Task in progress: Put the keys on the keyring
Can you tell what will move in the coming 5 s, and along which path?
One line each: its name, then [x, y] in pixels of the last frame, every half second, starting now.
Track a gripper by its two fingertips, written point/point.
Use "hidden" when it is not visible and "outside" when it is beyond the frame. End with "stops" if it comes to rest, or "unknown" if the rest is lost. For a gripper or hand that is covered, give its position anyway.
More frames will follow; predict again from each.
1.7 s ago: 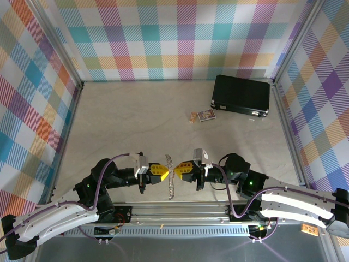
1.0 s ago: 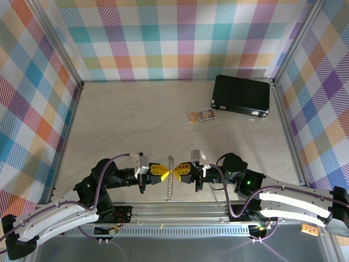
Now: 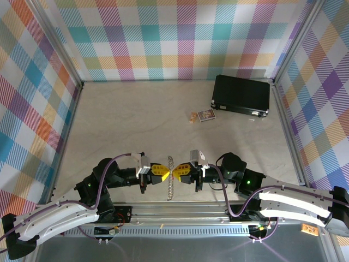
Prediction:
robot's right gripper: [173, 173]/[173, 173] [173, 175]/[173, 174] [173, 175]/[173, 175] [172, 175]/[172, 175] [173, 175]/[173, 175] [173, 176]/[173, 176] [174, 177]/[174, 177] [175, 178]/[175, 177] [175, 178]/[175, 178] [175, 179]/[175, 177] [181, 180]/[181, 174]

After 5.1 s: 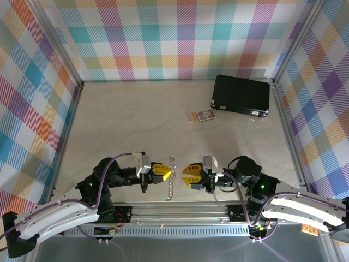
robot's left gripper: [170, 170]/[170, 171] [171, 171]/[171, 172] [171, 172]/[171, 172] [172, 173]/[172, 174] [172, 173]/[172, 174] [172, 173]/[172, 174] [172, 173]/[172, 174] [172, 173]/[172, 174] [172, 173]/[172, 174] [171, 171]/[171, 173] [165, 163]/[167, 171]
robot's right gripper: [183, 179]/[183, 173] [178, 180]/[178, 178] [176, 181]/[176, 178] [176, 180]/[176, 178] [174, 179]/[174, 178] [177, 180]/[177, 175] [175, 178]/[175, 175] [174, 179]/[174, 176] [173, 178]/[173, 175] [175, 175]/[175, 175] [179, 174]/[179, 174]

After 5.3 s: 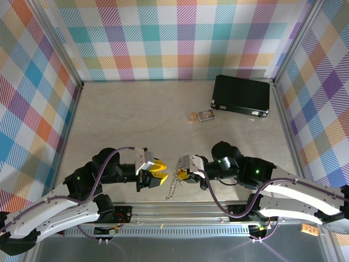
robot's left gripper: [167, 168]/[168, 175] [172, 169]/[174, 177] [174, 170]/[175, 177] [173, 170]/[173, 177] [175, 170]/[176, 178] [176, 171]/[176, 176] stops
robot's right gripper: [179, 175]/[179, 175] [178, 176]/[178, 176] [179, 175]/[179, 174] [180, 173]/[180, 172] [180, 173]/[180, 173] [180, 173]/[180, 173] [180, 174]/[180, 171] [182, 179]/[182, 169] [185, 178]/[185, 173] [180, 177]/[179, 171] [179, 173]/[179, 172]

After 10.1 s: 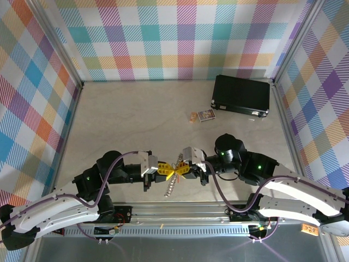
robot's right gripper: [176, 171]/[176, 171] [177, 173]/[177, 172] [178, 176]/[178, 172] [180, 178]/[180, 173] [179, 174]/[179, 173] [185, 180]/[184, 170] [181, 179]/[180, 171] [177, 178]/[177, 170] [176, 176]/[176, 171] [177, 173]/[177, 172] [177, 171]/[177, 171]

